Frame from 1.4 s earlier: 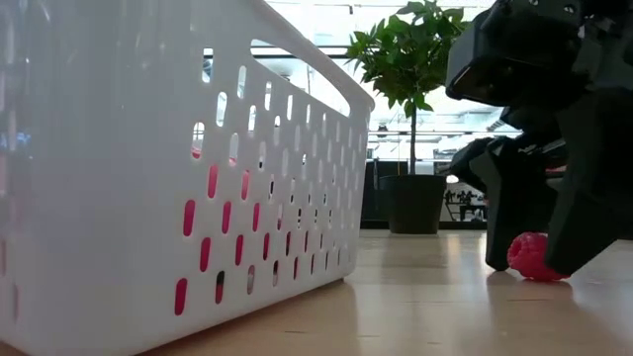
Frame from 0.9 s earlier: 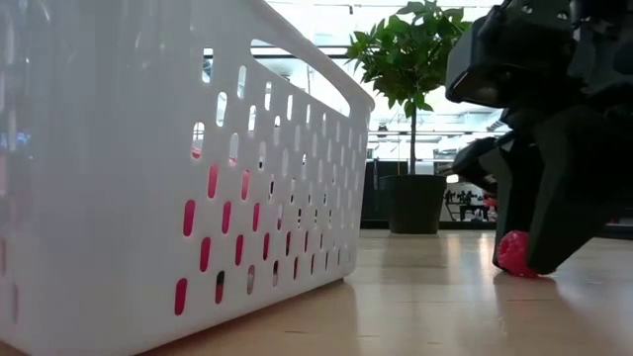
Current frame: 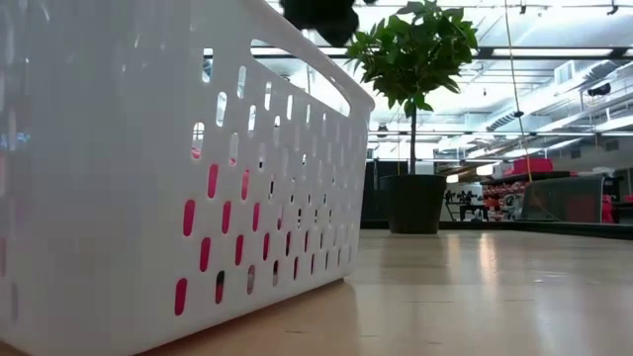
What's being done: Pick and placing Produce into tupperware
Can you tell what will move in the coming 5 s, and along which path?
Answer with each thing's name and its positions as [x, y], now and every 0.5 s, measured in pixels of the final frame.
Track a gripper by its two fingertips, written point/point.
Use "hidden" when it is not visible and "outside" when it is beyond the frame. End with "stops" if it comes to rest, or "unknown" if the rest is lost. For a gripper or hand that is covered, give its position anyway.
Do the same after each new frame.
red raspberry: hidden hidden hidden [369, 250] [368, 250] [369, 250] [370, 250] [351, 250] hidden hidden hidden
white plastic basket: [178, 173] [178, 173] [178, 173] [178, 173] [178, 173] [177, 173] [171, 173] [170, 173] stops
robot's right gripper: [283, 10]/[280, 30] [251, 22]/[246, 47] [371, 109]/[356, 129] [429, 132]/[391, 160] [393, 193]/[362, 208] [370, 259]/[338, 261] [384, 265]/[364, 267] [376, 242]/[365, 248] [367, 227]/[347, 238] [353, 250]/[344, 253] [329, 210]/[330, 216]

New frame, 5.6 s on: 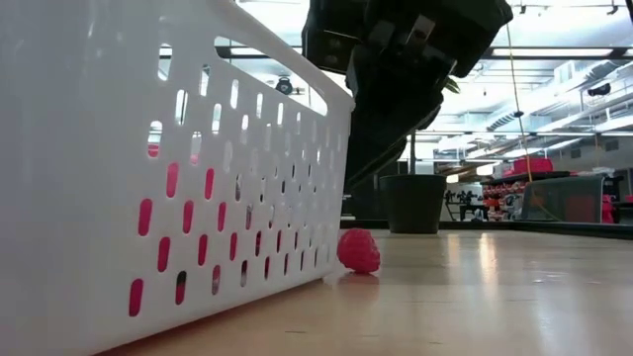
red raspberry: [358, 251] [354, 252] [355, 253] [357, 254] [357, 254] [389, 247] [347, 89] [267, 30] [210, 78] hidden hidden
robot's right gripper: [325, 178]/[321, 193] [365, 181]/[345, 210] [341, 250]/[325, 259] [340, 279]/[328, 279] [355, 288]/[346, 288] [352, 272]/[349, 274] [354, 127]/[355, 139] outside [163, 27]/[154, 49] [75, 13]/[66, 35] [50, 122]/[42, 139]

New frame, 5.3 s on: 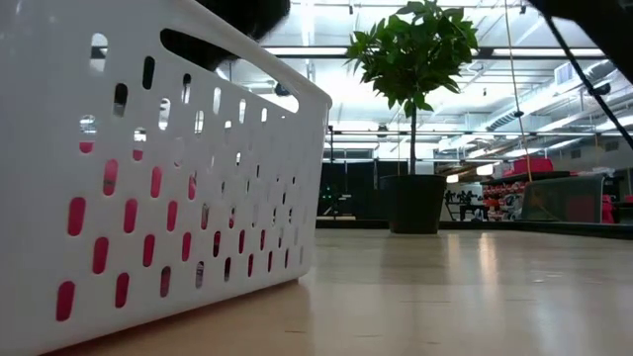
robot's left gripper: outside outside outside outside outside outside outside outside [179, 4]/outside [183, 62]/[176, 43] [178, 111]/[173, 93]
robot's right gripper: [102, 104]/[100, 115] outside outside outside outside outside outside [501, 9]/[482, 41] [487, 35]/[476, 60] stops

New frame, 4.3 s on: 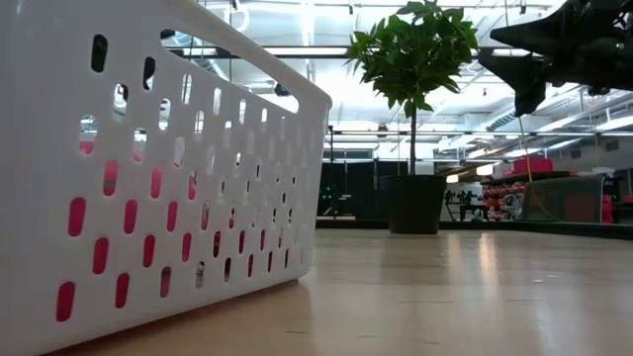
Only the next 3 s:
robot's left gripper: [183, 46]/[175, 26] [180, 99]/[174, 81] [178, 111]/[173, 93] [176, 102]/[170, 84] [162, 49]/[150, 26] [161, 47]/[149, 25] [154, 40]/[141, 18]

